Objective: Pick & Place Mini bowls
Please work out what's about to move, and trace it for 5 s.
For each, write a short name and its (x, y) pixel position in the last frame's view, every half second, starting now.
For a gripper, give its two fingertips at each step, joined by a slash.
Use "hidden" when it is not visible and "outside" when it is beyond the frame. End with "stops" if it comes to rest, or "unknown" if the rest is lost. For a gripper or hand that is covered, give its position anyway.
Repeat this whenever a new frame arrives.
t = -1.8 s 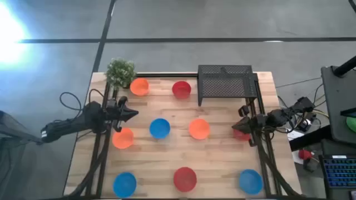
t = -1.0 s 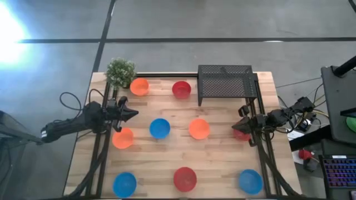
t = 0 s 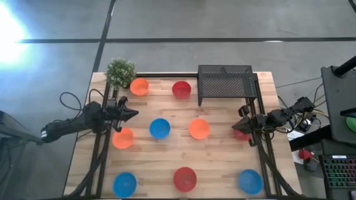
robot's right gripper: (232, 127)/(232, 127) (232, 127)/(232, 127) (233, 123)/(233, 123) (237, 109)/(237, 109) (236, 99)/(236, 99) (232, 105)/(232, 105) (242, 126)/(242, 126) (241, 127)/(241, 127) (241, 132)/(245, 131) (236, 136)/(242, 135) (235, 137)/(240, 137)

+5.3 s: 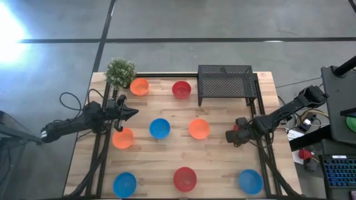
red mini bowl: (244, 131) (247, 135) (245, 135) (246, 124) (246, 102) (249, 85) (249, 78) stops
robot's right gripper: (233, 138)/(239, 138) (236, 138)/(237, 138) (232, 139)/(232, 139) (237, 129)/(237, 129) (231, 105)/(231, 105) (238, 88)/(238, 88) (238, 83)/(238, 83) (239, 82)/(239, 82) (238, 82)/(238, 82) (237, 83)/(239, 81) (237, 82)/(241, 78)

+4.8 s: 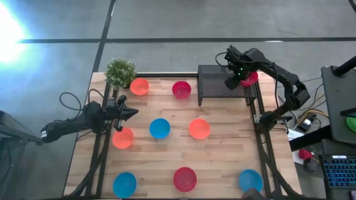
robot's left gripper: (140, 112)/(140, 112) (140, 112)/(140, 112) (140, 110)/(140, 110) (138, 106)/(138, 106) (136, 106)/(136, 106) (132, 106)/(132, 106) stops
robot's right gripper: (236, 83)/(240, 80) (236, 81)/(241, 78) (240, 83)/(242, 82) (234, 90)/(234, 90) (230, 93)/(230, 93) (227, 96)/(227, 96) (223, 102)/(223, 102) (211, 116)/(212, 114) (206, 122)/(209, 117) stops

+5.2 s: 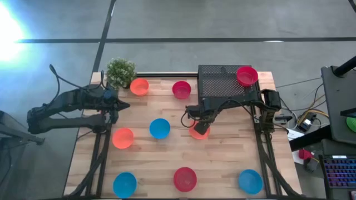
orange mini bowl: (199, 129) (199, 129) (199, 130) (199, 131) (202, 123) (206, 112) (215, 93) (223, 79) (226, 75) stops
robot's right gripper: (205, 124)/(208, 120) (200, 125)/(203, 121) (202, 125)/(204, 123) (203, 126)/(203, 126) (204, 124)/(204, 124) (210, 109)/(210, 109) (220, 86)/(220, 86) (228, 73)/(228, 73) (231, 70)/(231, 70) stops

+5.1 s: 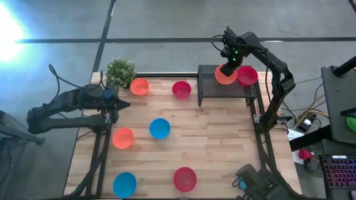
robot's left gripper: (133, 106)/(133, 106) (133, 106)/(133, 106) (133, 106)/(133, 106) (133, 106)/(133, 106) (133, 106)/(133, 106) (133, 106)/(133, 106) (134, 106)/(134, 106) (139, 109)/(139, 109) (141, 117)/(141, 117) (143, 124)/(143, 124) (147, 129)/(147, 129)
robot's right gripper: (231, 69)/(231, 69) (231, 69)/(233, 67) (217, 62)/(220, 60) (211, 74)/(213, 72) (213, 75)/(214, 72) (215, 75)/(217, 73) (221, 75)/(222, 72) (224, 88)/(225, 85) (223, 94)/(223, 91) stops

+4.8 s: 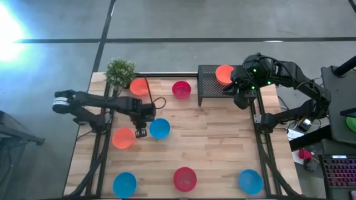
blue mini bowl: (160, 128) (164, 128) (175, 128) (175, 128) (180, 129) (183, 129) (184, 129) (185, 129) (187, 130) stops
robot's left gripper: (145, 127)/(145, 127) (153, 131)/(153, 131) (164, 131)/(164, 131) (159, 126)/(159, 126) (168, 126)/(168, 126) (171, 126)/(171, 126) (169, 126)/(169, 126) (173, 128)/(173, 128) (177, 129)/(177, 129) (166, 121)/(166, 121) (161, 113)/(161, 113)
robot's right gripper: (223, 93)/(223, 91) (223, 94)/(223, 91) (223, 94)/(223, 91) (223, 93)/(223, 91) (223, 93)/(223, 91) (222, 93)/(222, 90) (222, 92)/(222, 90) (222, 92)/(222, 90) (222, 92)/(222, 90) (220, 97)/(221, 94) (206, 113)/(206, 109)

